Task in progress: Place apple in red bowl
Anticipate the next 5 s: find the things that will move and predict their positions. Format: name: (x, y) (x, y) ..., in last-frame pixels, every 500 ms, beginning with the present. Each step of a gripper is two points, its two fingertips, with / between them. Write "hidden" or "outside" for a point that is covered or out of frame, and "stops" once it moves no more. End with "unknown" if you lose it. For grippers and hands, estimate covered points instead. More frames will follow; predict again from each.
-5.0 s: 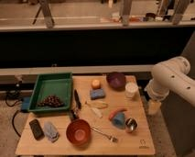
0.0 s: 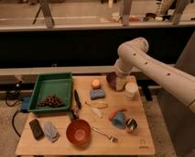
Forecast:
robot's right gripper: (118, 89)/(113, 70) (114, 89)/(109, 70) (110, 88)/(105, 71) (106, 89)/(101, 71) (103, 89)/(97, 73) (101, 91)/(96, 75) (100, 91)/(95, 75) (99, 91)/(94, 76) (99, 91)/(94, 76) (99, 92)/(93, 77) (98, 92)/(92, 77)

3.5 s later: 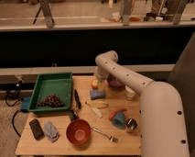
robot's right gripper: (99, 91)/(94, 76) (99, 91)/(94, 76) (99, 92)/(93, 77) (98, 92)/(92, 77) (97, 91)/(90, 77) (98, 90)/(89, 76) (100, 88)/(90, 76) (100, 88)/(90, 76) (102, 88)/(90, 77) (103, 88)/(90, 78) (102, 89)/(89, 80)

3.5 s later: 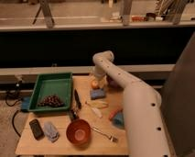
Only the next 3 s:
robot's right gripper: (100, 88)/(90, 76) (102, 88)/(90, 77) (103, 88)/(90, 78) (102, 89)/(89, 80) (101, 89)/(87, 81) (98, 87)/(90, 83) (94, 85)/(93, 84)

